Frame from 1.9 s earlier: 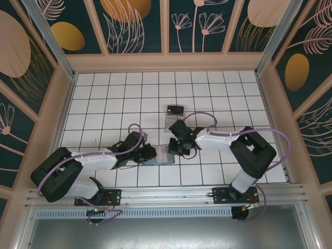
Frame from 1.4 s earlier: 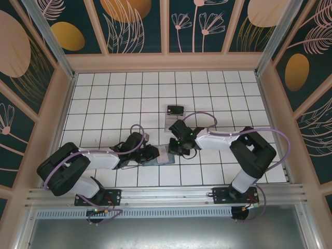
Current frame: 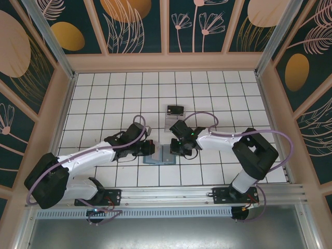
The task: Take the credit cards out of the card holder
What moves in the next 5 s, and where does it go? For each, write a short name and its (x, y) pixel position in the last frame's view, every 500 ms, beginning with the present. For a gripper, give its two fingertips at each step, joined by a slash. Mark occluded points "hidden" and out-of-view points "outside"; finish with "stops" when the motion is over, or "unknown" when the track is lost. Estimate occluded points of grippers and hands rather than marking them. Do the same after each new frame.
pale pink card: (156, 151) (162, 134) (176, 123) stops
robot's left gripper: (154, 150)/(154, 150) (159, 133)/(159, 134) (168, 122)/(168, 123) (174, 122)/(174, 122) (174, 119)/(174, 119) (174, 116)/(174, 117) (172, 119)/(172, 120) (173, 125)/(173, 125) (171, 120)/(171, 124) (173, 111)/(174, 116) (164, 116)/(168, 119)
robot's right gripper: (173, 152)/(175, 153) (177, 144)/(179, 144) (191, 136)/(193, 137) (200, 137)/(202, 138) (203, 138)/(205, 139) (204, 138)/(206, 139) (204, 138)/(206, 139) (204, 138)/(206, 139) (203, 139)/(205, 140) (198, 139)/(201, 140) (189, 142)/(193, 143)

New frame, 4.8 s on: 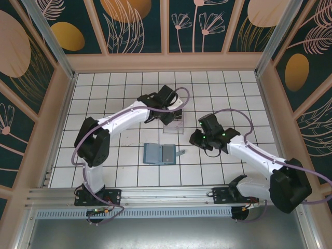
robot's left gripper: (168, 114)/(171, 117) (164, 117)/(168, 118) (162, 130)/(167, 131) (164, 146)/(170, 146) (163, 152)/(171, 152) (165, 152)/(172, 152) (167, 152)/(171, 152) (168, 151)/(170, 151) (168, 151)/(170, 151) (164, 152)/(167, 152) (160, 149)/(163, 148)
robot's right gripper: (192, 141)/(195, 142) (186, 142)/(190, 143) (182, 146)/(186, 147) (182, 149)/(186, 150) (192, 142)/(196, 144) (194, 144)/(198, 145) (196, 144)/(200, 145) (196, 144)/(199, 146) (187, 148)/(190, 149) (174, 151)/(177, 152) (168, 154)/(171, 155)

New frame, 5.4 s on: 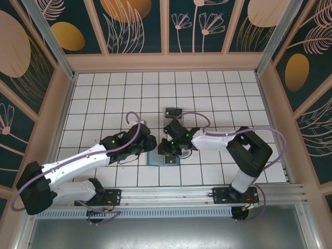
robot's left gripper: (150, 142)/(154, 141) (145, 145)/(150, 144) (148, 144)/(153, 144) (158, 145)/(162, 145) (160, 152)/(164, 151) (159, 153)/(162, 153) (159, 154)/(161, 154) (159, 154)/(161, 154) (158, 154)/(162, 154) (157, 154)/(160, 153) (155, 153)/(157, 153)
robot's right gripper: (160, 153)/(162, 153) (155, 156)/(157, 156) (155, 152)/(157, 153) (167, 149)/(170, 150) (174, 153)/(177, 153) (174, 154)/(177, 154) (173, 153)/(176, 154) (170, 151)/(173, 151) stops

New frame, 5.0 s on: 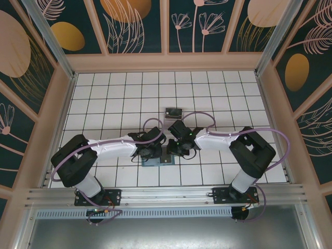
robot's left gripper: (155, 153)/(157, 153) (156, 152)/(159, 152) (157, 154)/(160, 153) (157, 154)/(161, 153) (156, 153)/(159, 153) (160, 148)/(163, 148) (156, 151)/(160, 151) (158, 152)/(162, 151) (158, 152)/(162, 151) (160, 152)/(161, 152) (157, 152)/(157, 152)

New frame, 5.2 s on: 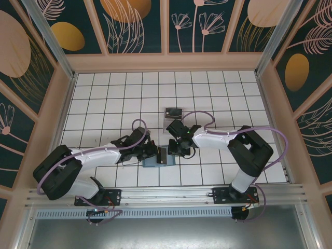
black card: (162, 155) (159, 152) (160, 141) (166, 128) (172, 116) (173, 113) (173, 112) stops
robot's left gripper: (157, 152)/(157, 151) (154, 150)/(154, 150) (158, 139)/(158, 139) (167, 125)/(167, 125) (178, 111)/(178, 112) (179, 108)/(179, 109) (176, 111)/(176, 112) (174, 107)/(174, 111) (172, 95)/(174, 106) (134, 92)/(148, 104) (93, 120)/(111, 119)
robot's right gripper: (171, 153)/(175, 154) (171, 153)/(175, 154) (172, 149)/(177, 150) (190, 134)/(194, 136) (200, 133)/(204, 135) (200, 136)/(204, 138) (200, 137)/(204, 138) (200, 137)/(204, 138) (202, 135)/(207, 137) (212, 120)/(229, 127) (225, 120)/(243, 125)

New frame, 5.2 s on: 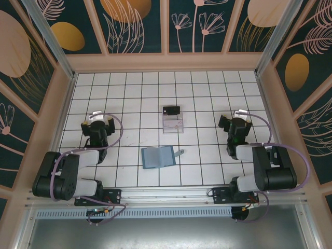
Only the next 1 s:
robot's left gripper: (88, 122)/(107, 119) (86, 116)/(105, 112) (87, 114)/(106, 111)
robot's right gripper: (226, 116)/(244, 121) (226, 112)/(243, 116) (226, 111)/(243, 114)

